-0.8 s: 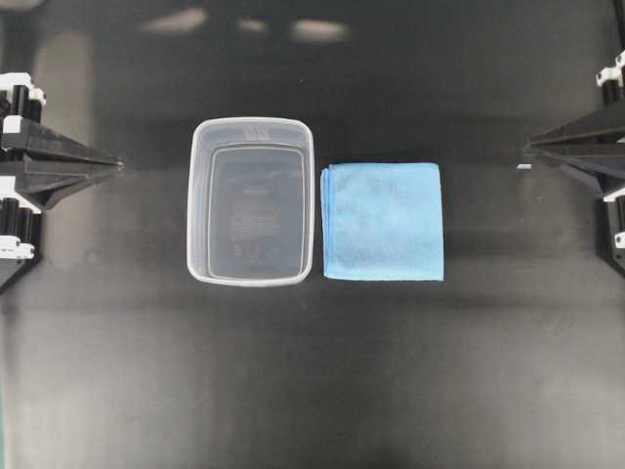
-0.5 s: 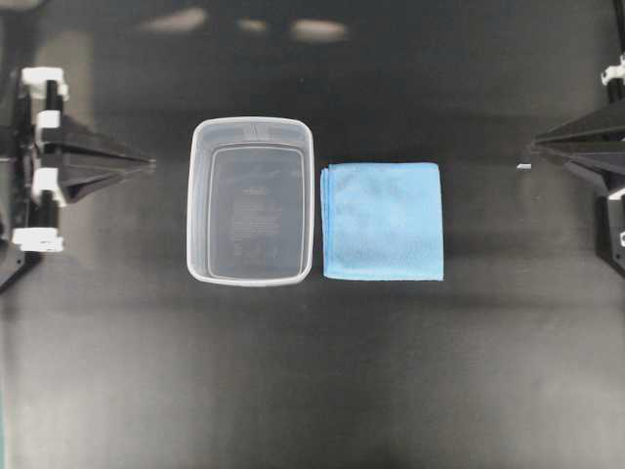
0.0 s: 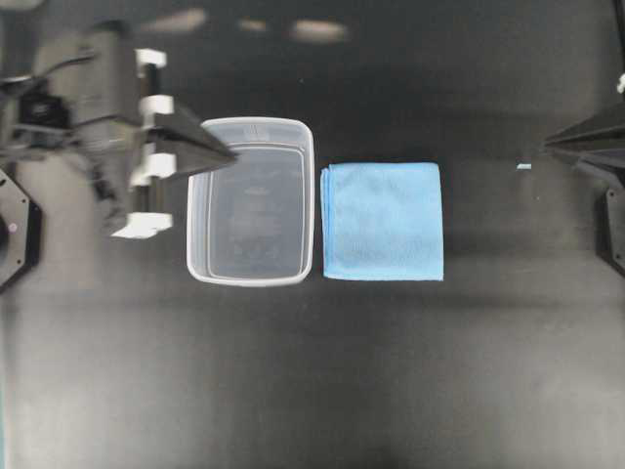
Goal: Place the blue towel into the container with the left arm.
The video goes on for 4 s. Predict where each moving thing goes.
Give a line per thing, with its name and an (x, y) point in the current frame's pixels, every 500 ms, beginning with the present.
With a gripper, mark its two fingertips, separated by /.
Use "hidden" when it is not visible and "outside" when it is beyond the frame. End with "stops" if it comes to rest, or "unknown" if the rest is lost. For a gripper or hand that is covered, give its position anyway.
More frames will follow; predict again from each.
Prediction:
blue towel: (382, 222) (382, 222) (382, 222) (382, 222) (379, 217) (365, 195) (351, 173) (288, 179) (275, 178)
robot's left gripper: (231, 149)/(231, 157) (315, 134)/(317, 164) (379, 133)/(382, 204) (387, 176)/(384, 236) (385, 197)/(382, 233) (406, 195)/(406, 204) (333, 149)/(332, 161) (256, 165)/(255, 176) (254, 161)/(253, 173)
robot's right gripper: (549, 153)/(547, 139) (581, 180)/(570, 101) (585, 180)/(574, 101) (584, 180)/(573, 102) (579, 184)/(569, 106) stops

